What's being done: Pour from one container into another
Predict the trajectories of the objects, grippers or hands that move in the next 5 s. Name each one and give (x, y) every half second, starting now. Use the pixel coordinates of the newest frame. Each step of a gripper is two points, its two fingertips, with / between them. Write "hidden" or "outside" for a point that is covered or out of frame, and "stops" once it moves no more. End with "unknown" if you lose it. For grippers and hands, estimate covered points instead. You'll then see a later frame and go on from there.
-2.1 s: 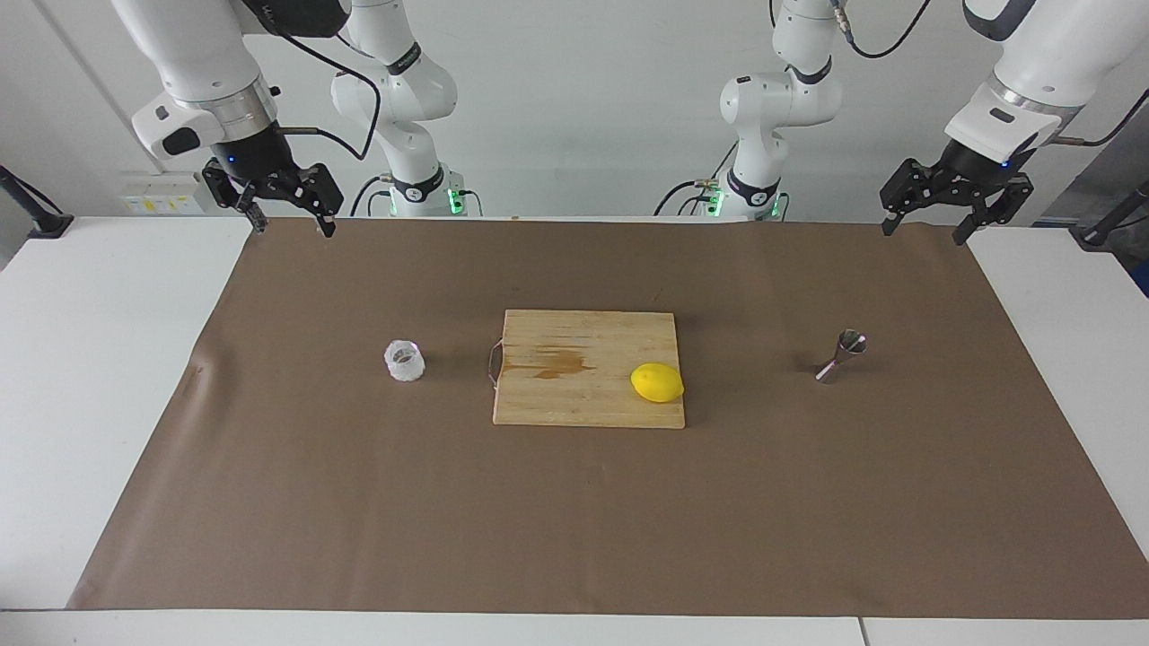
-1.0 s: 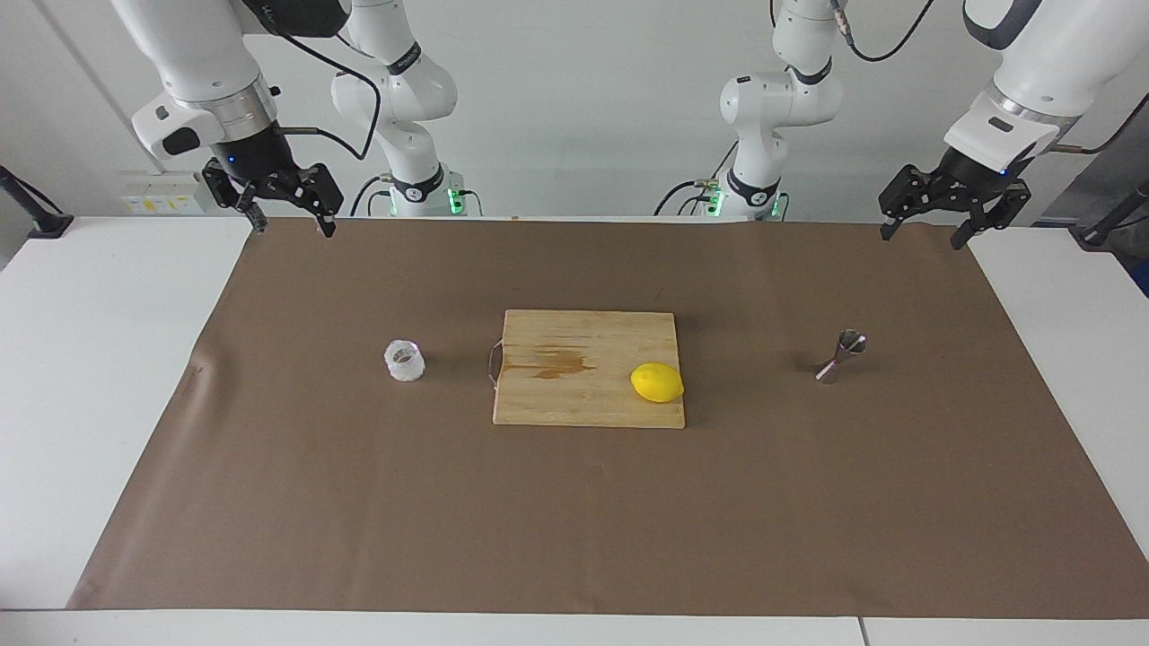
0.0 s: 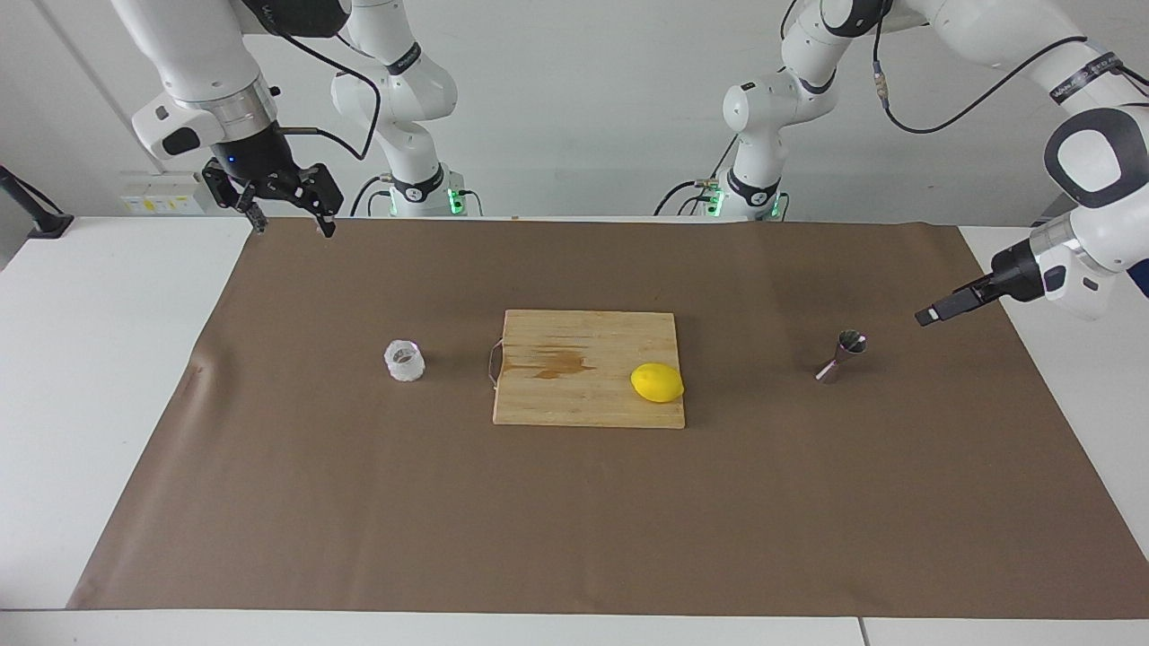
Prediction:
robot's left gripper: (923, 318)/(954, 304) (929, 344)/(933, 316) (908, 364)/(894, 327) (892, 369)/(873, 327) (878, 369)/(860, 325) (865, 365)/(848, 322) (859, 364)/(840, 322) (859, 365)/(839, 323) (856, 365)/(836, 323) stops

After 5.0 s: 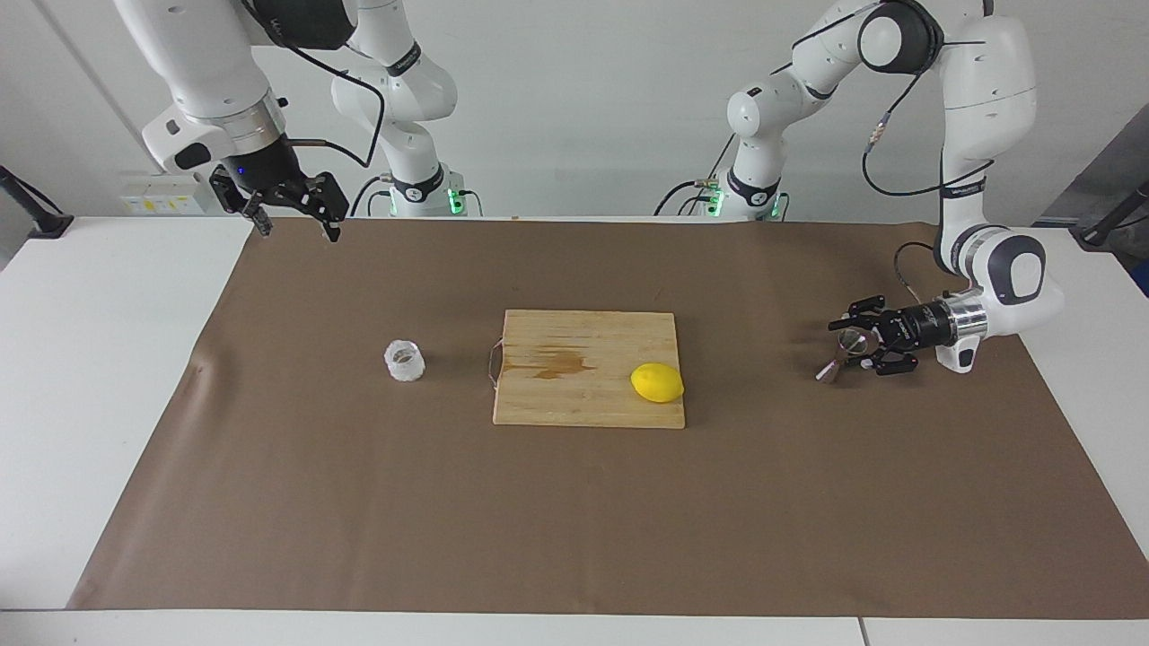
metal jigger: (840, 355) (840, 354) (837, 350) (819, 341) (769, 336) (699, 336) (639, 328) (598, 326) (589, 333) (586, 339) (585, 342)
robot's left gripper: (848, 363)/(833, 330) (841, 356)/(832, 336) (845, 355)/(835, 335) (826, 340)/(817, 321) (778, 337)/(771, 318) (701, 339)/(694, 319) (635, 330)/(627, 309) (597, 330)/(587, 311) (588, 340)/(578, 321) (583, 347)/(574, 328) (584, 350)/(574, 331)

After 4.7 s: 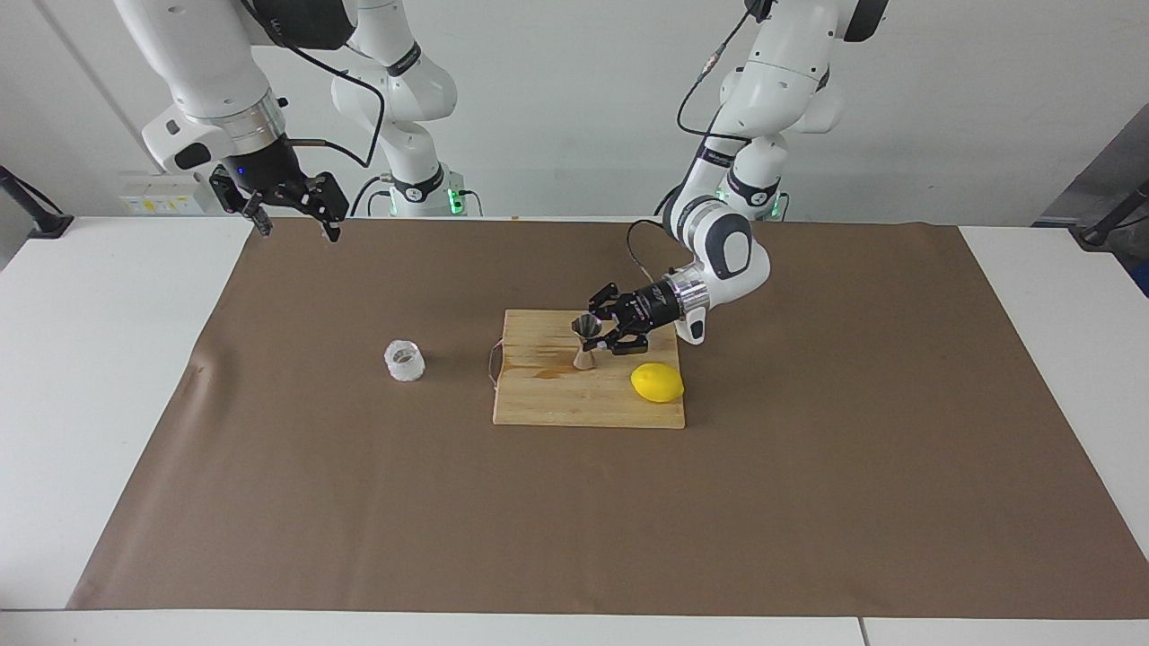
robot's left gripper: (584, 349)/(574, 330) (584, 350)/(574, 332) (584, 351)/(574, 332) (588, 355)/(574, 329) (598, 362)/(577, 322) (608, 361)/(588, 322) (623, 359)/(608, 320) (674, 351)/(663, 310) (752, 342)/(747, 304) (802, 341)/(808, 307) (851, 336)/(865, 304)
robot's right gripper: (270, 231)/(333, 236) (270, 231)/(333, 236) (270, 231)/(333, 236) (270, 231)/(333, 236) (270, 231)/(333, 236) (270, 231)/(333, 236) (270, 231)/(333, 236) (270, 231)/(333, 236) (278, 241)/(343, 238) (304, 277)/(362, 254) (338, 323)/(375, 284)

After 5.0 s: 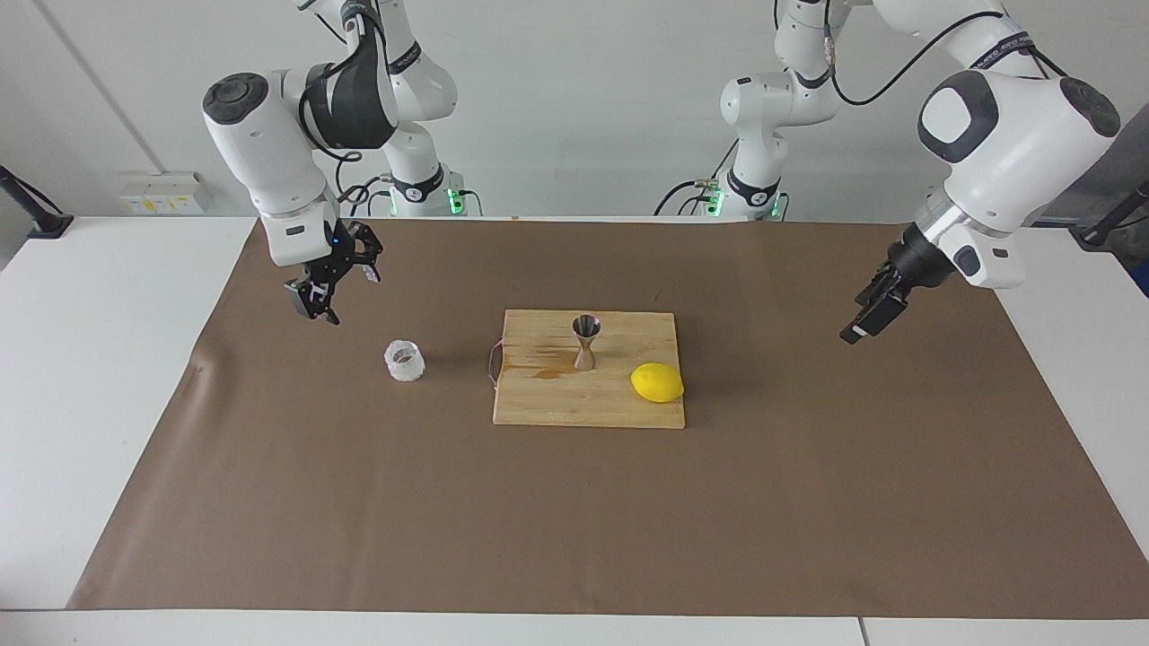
small clear glass: (404, 361) (404, 361) (404, 361) (404, 361) (404, 361) (404, 361) (404, 361) (404, 361) (407, 358) (414, 357) (447, 351)
robot's left gripper: (849, 337)/(863, 304) (886, 327)/(908, 298) (890, 306)/(939, 292) (897, 279)/(956, 274) (902, 251)/(968, 253) (894, 247)/(960, 250) (883, 234)/(949, 240) (888, 232)/(953, 238) stops
robot's right gripper: (336, 321)/(374, 282) (359, 364)/(382, 321) (374, 365)/(389, 323) (380, 369)/(394, 329) (390, 379)/(404, 339) (395, 382)/(408, 342) (407, 382)/(419, 342) (408, 382)/(420, 342) (412, 378)/(419, 356) (415, 379)/(421, 357) (450, 373)/(458, 350)

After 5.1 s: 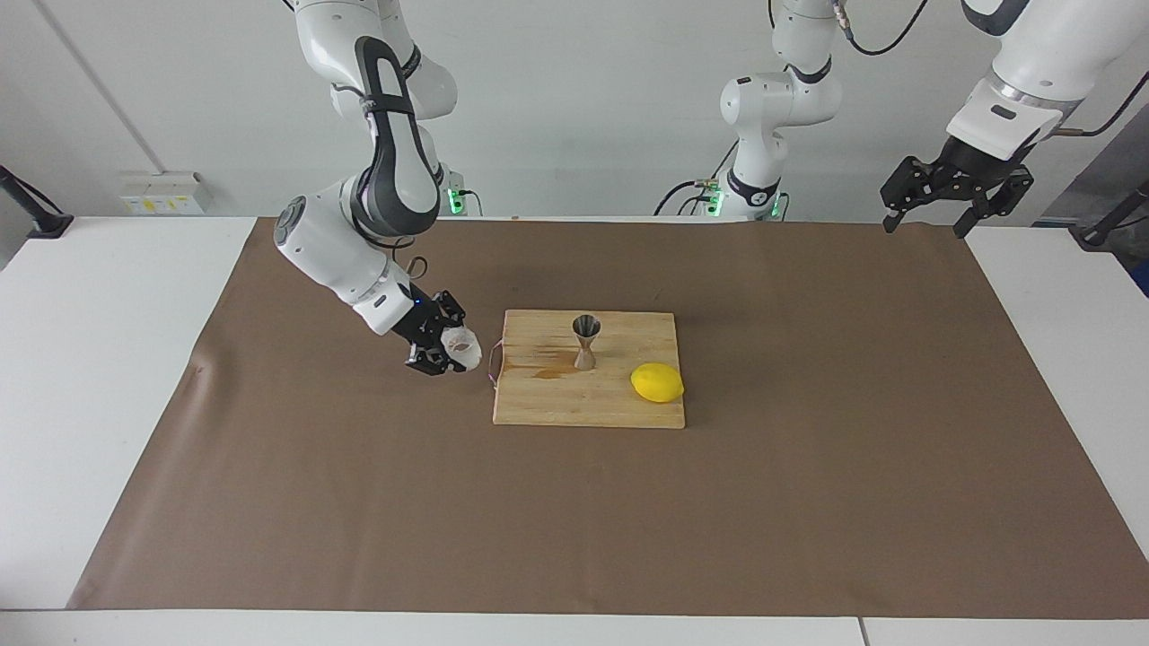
small clear glass: (460, 348) (497, 338) (532, 328) (546, 322) (559, 320) stops
robot's right gripper: (463, 371)/(471, 347) (497, 363)/(507, 338) (527, 352)/(535, 329) (539, 346)/(545, 324) (551, 342)/(557, 321) (548, 344)/(556, 324) (547, 346)/(555, 327) (548, 351)/(553, 332) (550, 351)/(551, 332) stops

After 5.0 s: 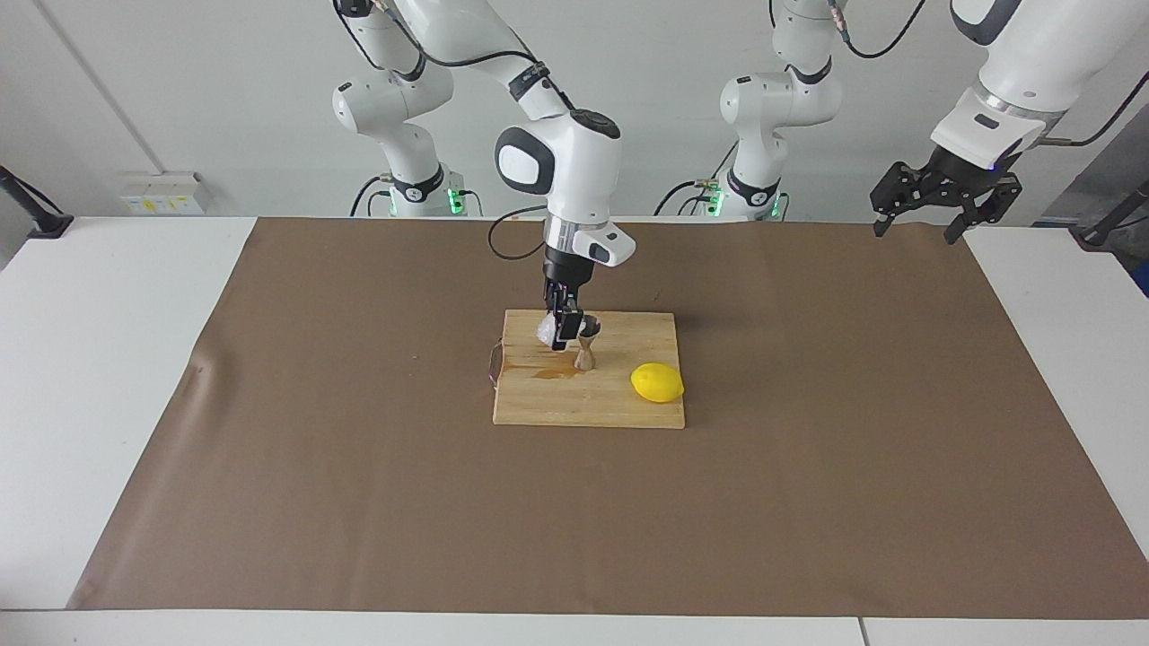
small clear glass: (560, 328) (561, 327) (562, 325) (561, 324) (562, 323) (564, 322) (567, 320) (565, 319) (562, 317) (552, 316) (529, 323)
robot's right gripper: (558, 350)/(552, 333) (562, 349)/(554, 333) (564, 346)/(554, 330) (558, 345)/(549, 329) (560, 345)/(551, 330) (565, 343)/(554, 329) (569, 341)/(558, 327) (567, 342)/(556, 328) (559, 338)/(549, 324) (555, 336)/(548, 320) (527, 344)/(524, 325)

